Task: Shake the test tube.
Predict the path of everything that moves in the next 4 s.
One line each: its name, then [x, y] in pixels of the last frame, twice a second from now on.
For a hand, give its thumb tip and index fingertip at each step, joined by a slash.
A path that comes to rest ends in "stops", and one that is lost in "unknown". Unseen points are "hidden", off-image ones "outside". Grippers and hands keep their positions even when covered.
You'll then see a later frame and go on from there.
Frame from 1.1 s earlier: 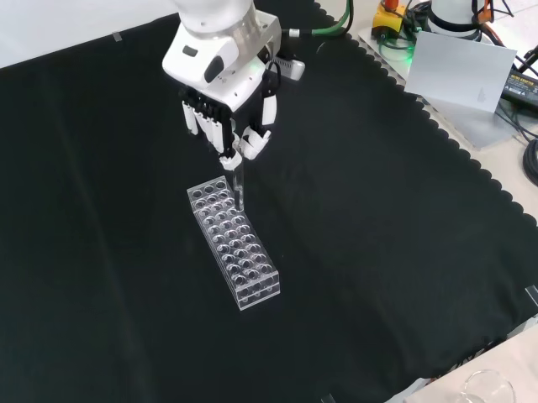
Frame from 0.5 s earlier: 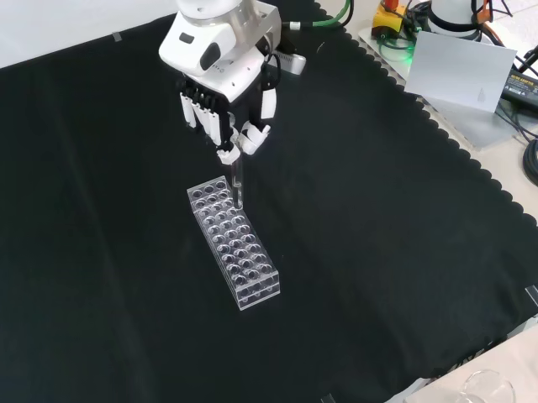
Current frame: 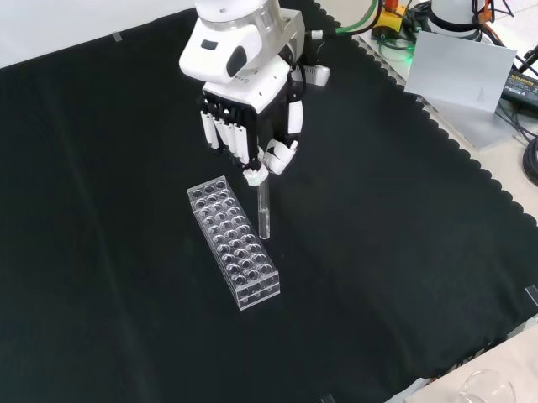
clear test tube: [263, 189] [227, 161] [206, 142] [223, 162] [224, 170] [207, 162] [179, 103] [203, 131] [233, 166]
white five-fingered robot hand: [267, 162]/[258, 178] [234, 145]/[224, 161] [214, 126]/[203, 139] [231, 145]/[220, 159] [233, 153]/[221, 168] [217, 146]/[203, 160] [187, 91]/[173, 101] [211, 117]/[198, 128] [240, 149]/[229, 164]

